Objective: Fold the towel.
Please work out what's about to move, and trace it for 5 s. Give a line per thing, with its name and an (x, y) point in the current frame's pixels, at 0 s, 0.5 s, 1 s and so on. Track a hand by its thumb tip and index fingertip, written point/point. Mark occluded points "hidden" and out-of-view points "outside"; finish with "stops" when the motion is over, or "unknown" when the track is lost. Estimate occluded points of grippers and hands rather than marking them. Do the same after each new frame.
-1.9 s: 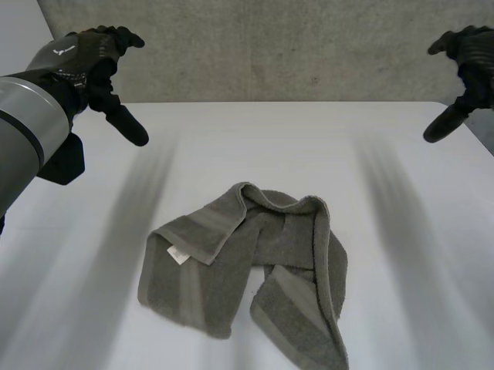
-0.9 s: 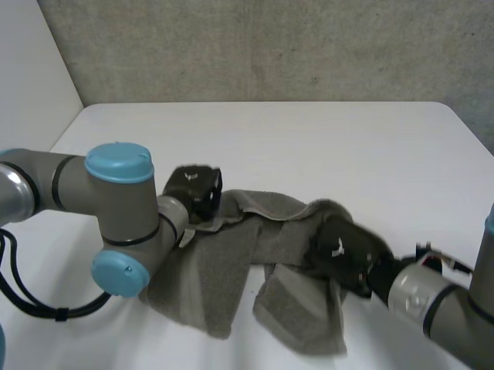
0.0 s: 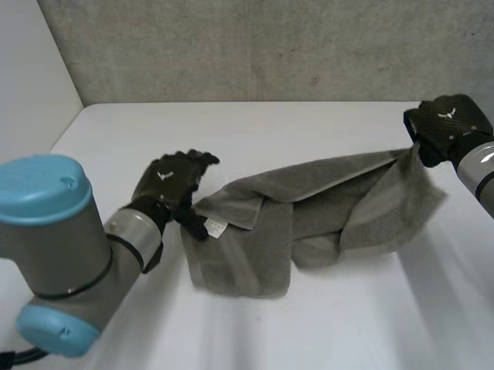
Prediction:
gray towel: (311, 224) (307, 230) (310, 229) (286, 241) (263, 252) (249, 259) (245, 259) (236, 146) (222, 135) (214, 201) (217, 203)
left hand: (202, 234)/(216, 160) (211, 310)/(244, 237) (210, 267)/(232, 224) (184, 250)/(201, 219) (158, 233)/(169, 214) (139, 227)/(148, 214) (122, 227)/(131, 211) (83, 111)/(91, 96) (82, 129)/(91, 112) (107, 241)/(124, 209) (125, 285)/(155, 227)
right hand: (427, 161)/(413, 140) (431, 203)/(408, 140) (332, 282)/(306, 229) (351, 263)/(327, 215) (370, 245)/(347, 201) (370, 219)/(342, 173) (342, 217)/(312, 184) (349, 112)/(330, 94) (347, 153)/(326, 129) (337, 257)/(312, 228) (351, 227)/(333, 202)

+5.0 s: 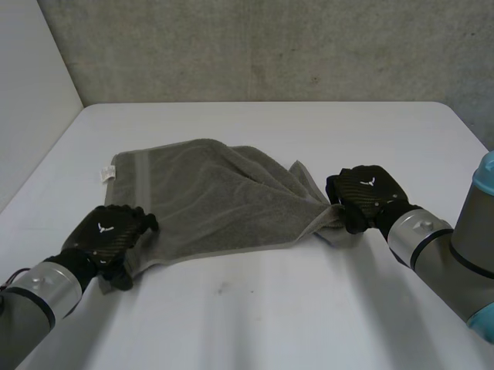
gray towel: (217, 203) (217, 203) (220, 200) (220, 202) (224, 192) (243, 142) (260, 146) (250, 125) (243, 119) (248, 150) (253, 180)
left hand: (125, 285)/(155, 227) (149, 282)/(176, 222) (137, 239)/(144, 200) (127, 238)/(141, 185) (133, 232)/(146, 173) (64, 141)/(80, 80) (77, 103)/(93, 61) (107, 106)/(120, 78) (111, 132)/(121, 105) (113, 169)/(123, 143) (115, 206)/(125, 182)
right hand: (351, 227)/(333, 202) (350, 234)/(331, 207) (351, 233)/(333, 207) (352, 232)/(333, 206) (367, 213)/(348, 185) (440, 109)/(421, 73) (443, 60)/(425, 27) (403, 95)/(385, 65) (387, 149)/(368, 118) (385, 195)/(365, 164) (384, 241)/(362, 209)

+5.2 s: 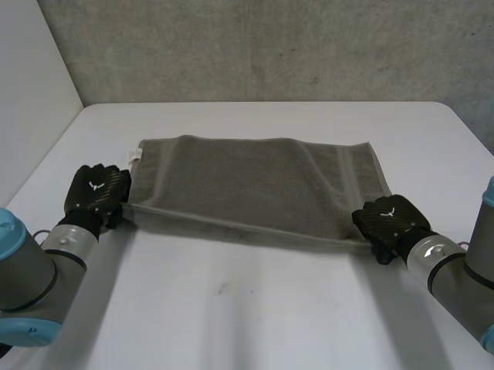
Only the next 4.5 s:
gray towel: (255, 193) (257, 190) (273, 207) (281, 218) (279, 214) (279, 214) (314, 218) (306, 221) (288, 222) (267, 222)
left hand: (116, 221)/(126, 197) (109, 225)/(120, 199) (97, 236)/(119, 201) (122, 211)/(144, 173) (151, 188)/(164, 142) (145, 209)/(153, 139) (144, 214)/(151, 139) (146, 218)/(154, 143) (153, 204)/(163, 125) (162, 185)/(173, 101)
right hand: (383, 259)/(360, 227) (408, 242)/(389, 214) (463, 228)/(437, 200) (450, 206)/(423, 173) (416, 196)/(395, 162) (426, 231)/(407, 205) (433, 230)/(417, 202) (305, 234)/(291, 201) (262, 235)/(247, 199) (240, 235)/(222, 198)

